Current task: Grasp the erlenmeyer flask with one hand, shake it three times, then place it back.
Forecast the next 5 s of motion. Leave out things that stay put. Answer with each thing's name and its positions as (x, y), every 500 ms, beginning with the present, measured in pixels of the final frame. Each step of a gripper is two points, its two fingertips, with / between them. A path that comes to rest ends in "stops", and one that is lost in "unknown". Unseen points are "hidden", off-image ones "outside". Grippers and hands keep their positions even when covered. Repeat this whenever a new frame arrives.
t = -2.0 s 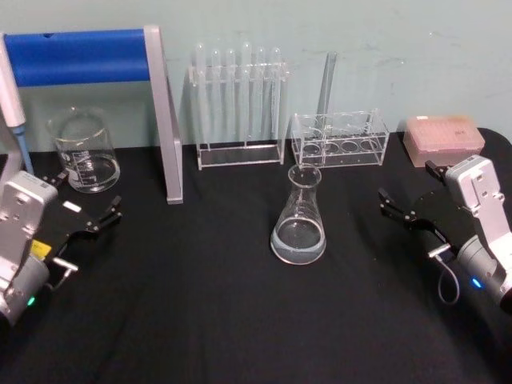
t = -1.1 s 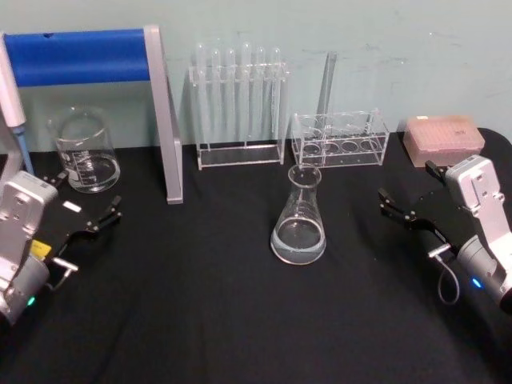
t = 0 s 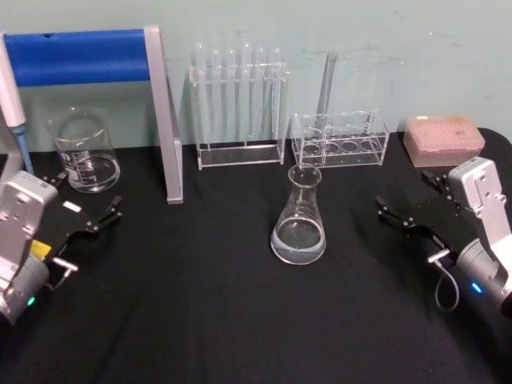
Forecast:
glass erlenmeyer flask: (300, 218) (300, 218) (300, 218) (300, 218) (300, 218) (300, 218) (300, 218) (300, 218) (300, 216) (302, 207) (294, 206)
robot's right gripper: (382, 199)/(425, 174) (359, 219)/(400, 194) (327, 222)/(367, 194) (303, 213)/(342, 187) (285, 204)/(324, 178) (278, 197)/(316, 172) (279, 193)/(318, 168) (279, 193)/(317, 170) (287, 188)/(308, 174) (290, 183)/(308, 172) (298, 157)/(317, 146)

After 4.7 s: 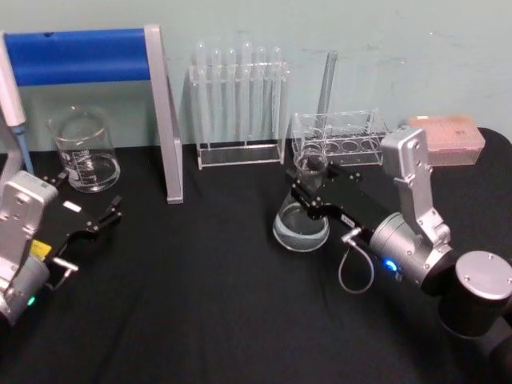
glass erlenmeyer flask: (303, 204) (287, 207) (271, 211) (254, 218) (234, 241) (261, 212) (305, 180) (328, 166) (325, 168) (291, 190) (271, 205)
robot's right gripper: (293, 171)/(311, 160) (298, 156)/(317, 145) (279, 161)/(298, 150) (237, 188)/(255, 173) (217, 210)/(235, 193) (247, 180)/(265, 166) (300, 143)/(320, 133) (323, 131)/(343, 123) (323, 131)/(343, 123) (280, 154)/(299, 143) (236, 193)/(254, 178)

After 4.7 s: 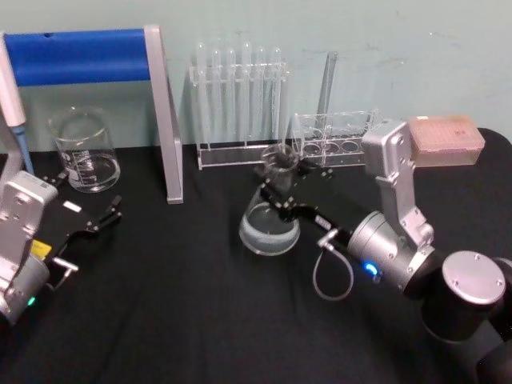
glass erlenmeyer flask: (272, 203) (270, 206) (267, 208) (284, 194) (322, 165) (331, 159) (302, 174) (262, 206) (239, 236) (244, 231) (283, 194)
robot's right gripper: (259, 171)/(278, 158) (226, 204)/(244, 187) (226, 203)/(244, 186) (274, 159)/(293, 147) (314, 132)/(334, 122) (324, 126)/(344, 117) (293, 141)/(312, 130) (250, 173)/(268, 158) (223, 204)/(241, 187) (229, 200)/(246, 183) (272, 161)/(291, 148)

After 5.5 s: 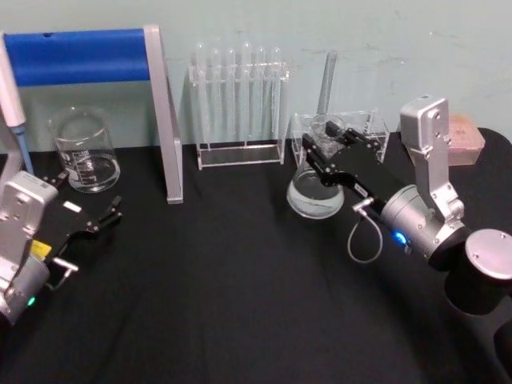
glass erlenmeyer flask: (318, 170) (328, 166) (311, 177) (292, 188) (286, 195) (282, 201) (278, 207) (276, 212) (275, 216) stops
robot's right gripper: (309, 137)/(329, 127) (322, 132)/(342, 123) (302, 144)/(321, 133) (279, 157)/(298, 145) (277, 161)/(296, 149) (269, 171)/(287, 159) (264, 177)/(282, 165) (262, 181)/(280, 169) (261, 187)/(279, 175) (262, 187)/(280, 176) (254, 192)/(287, 171)

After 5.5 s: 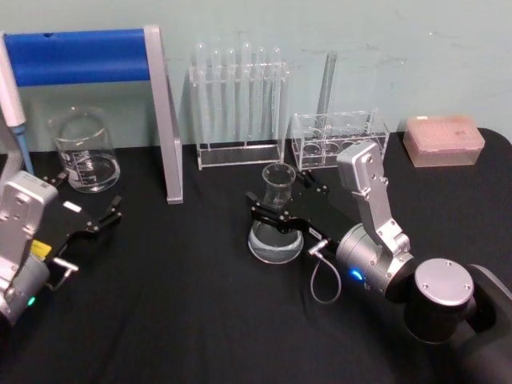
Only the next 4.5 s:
robot's right gripper: (252, 195)/(291, 169) (265, 207)/(303, 179) (298, 223)/(336, 193) (340, 174)/(383, 152) (341, 163)/(386, 139) stops

